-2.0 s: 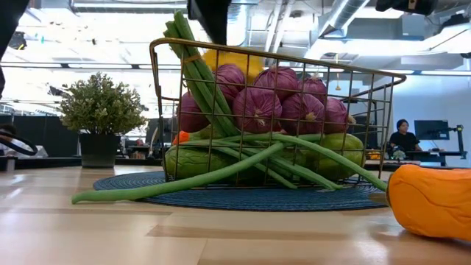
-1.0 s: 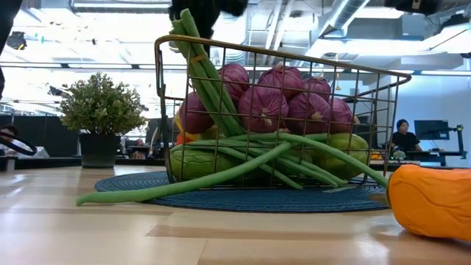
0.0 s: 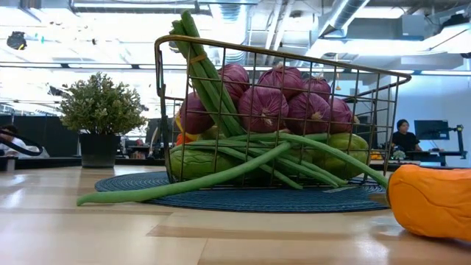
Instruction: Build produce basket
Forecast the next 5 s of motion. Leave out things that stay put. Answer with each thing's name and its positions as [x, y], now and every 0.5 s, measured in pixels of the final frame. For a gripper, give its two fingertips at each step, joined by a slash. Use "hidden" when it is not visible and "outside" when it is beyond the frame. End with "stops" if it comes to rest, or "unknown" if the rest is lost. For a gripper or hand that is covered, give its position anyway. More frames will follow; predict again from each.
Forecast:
long orange pepper: [436, 202] [436, 202] [436, 202] [432, 206] [427, 211] hidden hidden [263, 18] [260, 74] [271, 96] [286, 106]
right gripper: outside outside outside outside outside outside outside [255, 19]/[275, 16] [250, 76]/[269, 73] [262, 83]/[282, 81] [278, 74]/[300, 74]

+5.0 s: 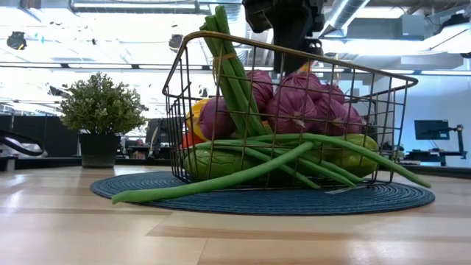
long orange pepper: [286, 106] [284, 119] stops
left gripper: outside outside [98, 7]/[96, 10] [100, 24]/[97, 29] [115, 39]/[113, 44] [121, 48]/[118, 53] [122, 55]/[120, 60] [122, 58]/[120, 63] [121, 57]/[119, 62] stops
right gripper: [278, 74]/[300, 74] [311, 36]/[332, 35] outside [364, 4]/[366, 8] [360, 12]/[362, 16] [367, 23]/[369, 28] [378, 35]/[380, 39] [383, 35]/[385, 39] [385, 31]/[387, 36] [385, 43]/[386, 47] [387, 48]/[387, 54]

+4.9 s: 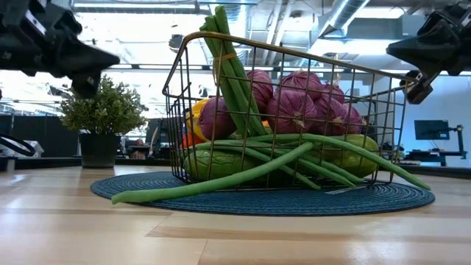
left gripper: [120, 58]/[118, 63] [113, 57]/[112, 62] [114, 57]/[113, 63] [114, 57]/[113, 63] [114, 57]/[113, 63] [114, 57]/[113, 63] [114, 57]/[112, 62] [114, 57]/[112, 62] [114, 57]/[113, 62] [111, 56]/[110, 62] [108, 56]/[107, 61]

